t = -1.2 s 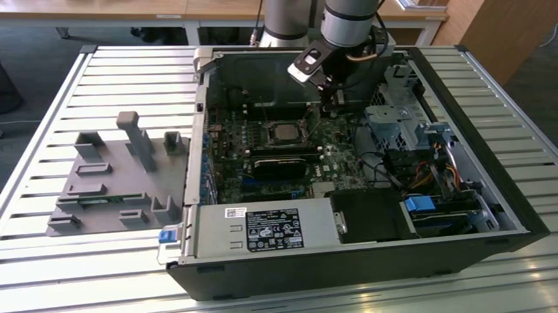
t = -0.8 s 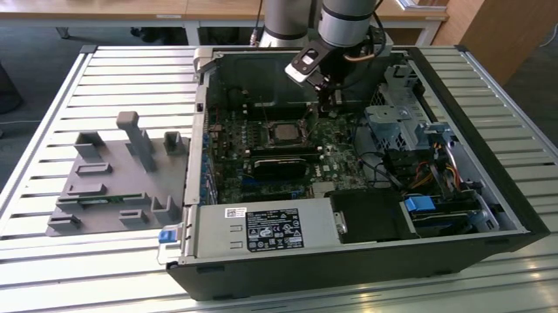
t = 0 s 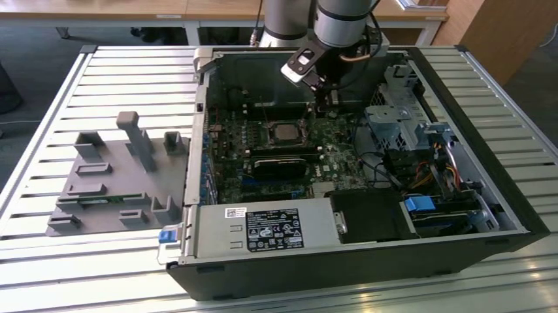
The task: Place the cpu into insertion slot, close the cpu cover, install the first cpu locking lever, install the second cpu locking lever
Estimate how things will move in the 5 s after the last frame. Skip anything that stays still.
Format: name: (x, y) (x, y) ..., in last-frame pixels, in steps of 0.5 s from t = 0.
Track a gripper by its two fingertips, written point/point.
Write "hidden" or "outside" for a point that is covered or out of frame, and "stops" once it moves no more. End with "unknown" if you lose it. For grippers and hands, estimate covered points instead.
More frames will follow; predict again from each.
metal cpu locking lever: (310, 128) (308, 127) (307, 127) (306, 126) (305, 126) (303, 127) (302, 127) (299, 128) (297, 130) (295, 131) (293, 133)
gripper: (318, 121)/(318, 121) (316, 121)/(316, 121) (315, 121)/(315, 121) (312, 122)/(312, 122) (310, 123)/(310, 122) (308, 124)/(308, 124) (305, 126)/(305, 125) (298, 127)/(298, 127) (296, 129)/(296, 129) (293, 130)/(293, 130) (289, 131)/(289, 131)

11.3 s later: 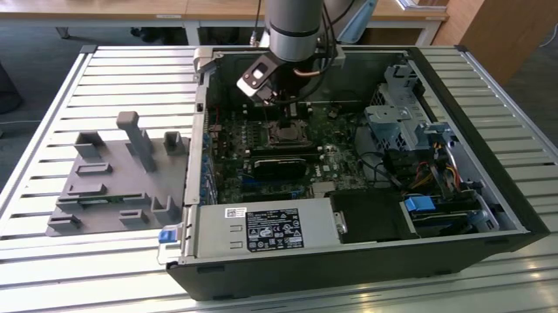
gripper: (284, 131)/(284, 131) (284, 129)/(284, 129) (284, 127)/(284, 127) (285, 124)/(285, 124) (285, 120)/(285, 120) (286, 117)/(286, 116) stops

